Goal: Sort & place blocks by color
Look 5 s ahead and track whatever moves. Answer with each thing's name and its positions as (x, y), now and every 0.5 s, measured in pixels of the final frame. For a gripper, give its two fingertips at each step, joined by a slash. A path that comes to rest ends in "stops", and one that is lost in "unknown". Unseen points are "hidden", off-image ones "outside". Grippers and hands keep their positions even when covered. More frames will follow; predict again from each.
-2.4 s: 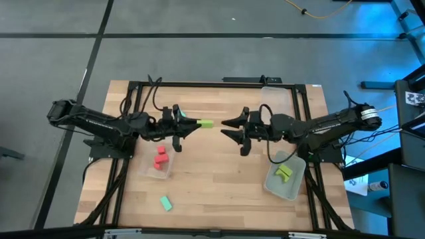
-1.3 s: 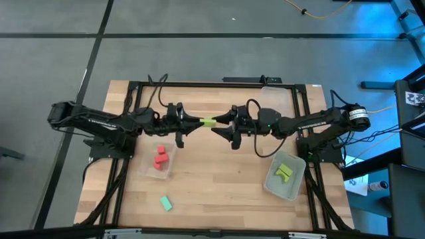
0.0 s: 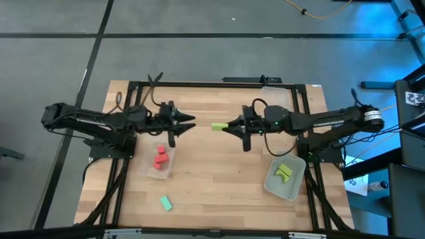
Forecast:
lime green block: (220, 127) (240, 122) (242, 121) (249, 146) (282, 183) hidden hidden hidden hidden (281, 180) (281, 180)
robot's left gripper: (196, 118)/(196, 124) (179, 108)/(180, 114) (178, 105)/(179, 111) stops
robot's right gripper: (222, 129)/(222, 127) (242, 125)/(242, 122) (243, 124)/(243, 122) (251, 146)/(251, 144) (286, 182)/(286, 180) (281, 182)/(283, 180) (281, 182)/(283, 180) (279, 183)/(284, 177) (284, 182)/(290, 172) (240, 157)/(245, 149) (227, 124)/(226, 113)

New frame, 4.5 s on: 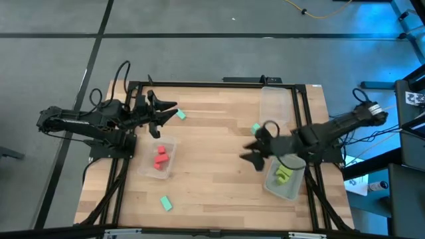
teal block: (255, 128) hidden hidden hidden hidden hidden hidden hidden hidden (210, 122) (210, 124)
robot's left gripper: (177, 104)/(178, 110) (176, 105)/(176, 111) (176, 104)/(176, 110) (176, 104)/(176, 110) (176, 104)/(176, 110) (176, 104)/(175, 110) (176, 104)/(175, 110) (173, 102)/(173, 109) (173, 104)/(172, 110) (185, 114)/(184, 120) (192, 116)/(192, 122)
robot's right gripper: (240, 157)/(245, 149) (227, 124)/(226, 113) (227, 125)/(226, 114) (243, 131)/(251, 124) (250, 130)/(259, 124) (251, 133)/(260, 126) (253, 132)/(258, 127) (251, 135)/(255, 132) (221, 147)/(223, 142) (213, 126)/(214, 119) (213, 128)/(214, 122)

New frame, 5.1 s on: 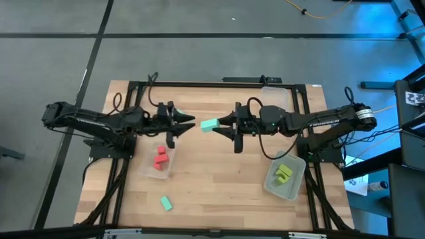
teal block: (210, 125) (210, 125) (210, 126) (209, 127) (208, 127) (208, 128) (201, 125) (176, 115) (168, 117) (194, 127) (213, 131)
robot's left gripper: (195, 118)/(195, 124) (198, 119)/(198, 129) (205, 123)/(204, 133) (207, 123)/(207, 134) (212, 125)/(211, 137) (211, 128)/(211, 134) (207, 128)/(207, 134) (177, 114)/(177, 120) (170, 117)/(170, 123) (196, 127)/(195, 133) (216, 131)/(216, 137)
robot's right gripper: (213, 128)/(214, 122) (213, 129)/(214, 123) (213, 130)/(214, 124) (212, 131)/(212, 125) (212, 132)/(212, 125) (212, 131)/(212, 125) (217, 132)/(219, 120) (233, 129)/(237, 116) (230, 126)/(234, 114) (216, 134)/(216, 120) (215, 137)/(214, 123)

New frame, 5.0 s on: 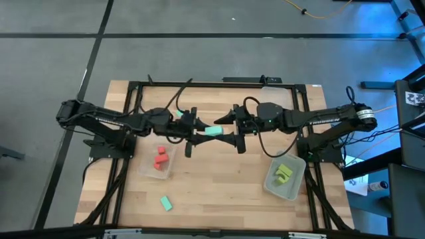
teal block: (213, 131) (213, 130) (220, 129) (233, 124) (241, 121) hidden hidden hidden (265, 100) stops
robot's left gripper: (216, 131)/(216, 137) (216, 131)/(216, 137) (210, 125)/(210, 134) (185, 110)/(185, 119) (179, 107)/(179, 116) stops
robot's right gripper: (215, 137)/(214, 123) (215, 135)/(215, 129) (221, 134)/(220, 127) (240, 125)/(241, 119) (242, 122)/(243, 117) (261, 92)/(265, 88) (270, 100)/(274, 98) (262, 100)/(267, 98) (262, 100)/(268, 98) (263, 98)/(274, 93) (253, 104)/(254, 98)

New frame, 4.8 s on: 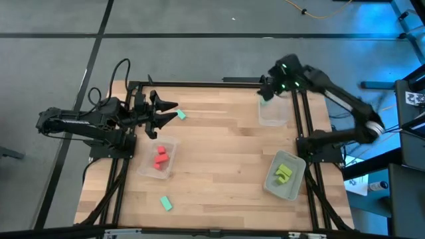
robot's left gripper: (178, 104)/(178, 113) (178, 104)/(178, 112) (178, 104)/(178, 113) (183, 104)/(185, 111) (179, 112)/(178, 120) (183, 115)/(179, 121) (184, 111)/(179, 117) (184, 111)/(180, 117) (184, 113)/(179, 119) (186, 114)/(181, 119) (181, 112)/(178, 119)
robot's right gripper: (258, 93)/(266, 88) (260, 113)/(256, 102) (259, 116)/(255, 102) (258, 116)/(254, 102) (253, 117)/(250, 104) (253, 116)/(249, 105) stops

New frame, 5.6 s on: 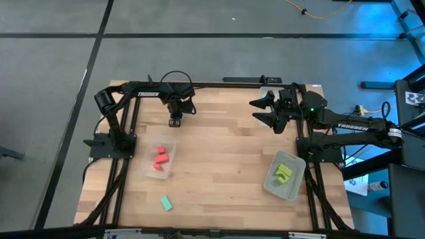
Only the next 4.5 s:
teal block: hidden (202, 95) (206, 110) (207, 115) (207, 115) (207, 115) (213, 124) (217, 129) stops
robot's left gripper: (180, 117)/(179, 118) (200, 97)/(200, 99) (210, 110)/(210, 112) (210, 114)/(210, 116) (210, 115)/(210, 116) (209, 114)/(210, 116) (219, 128)/(219, 130) (220, 130)/(221, 132) (221, 129)/(221, 131) (219, 124)/(220, 131)
robot's right gripper: (252, 114)/(249, 103) (252, 116)/(249, 105) (244, 129)/(240, 118) (242, 131)/(238, 119) (241, 133)/(237, 121) (235, 139)/(232, 128) (220, 143)/(217, 131) (218, 140)/(217, 133) (218, 138)/(217, 135) (220, 138)/(219, 136)

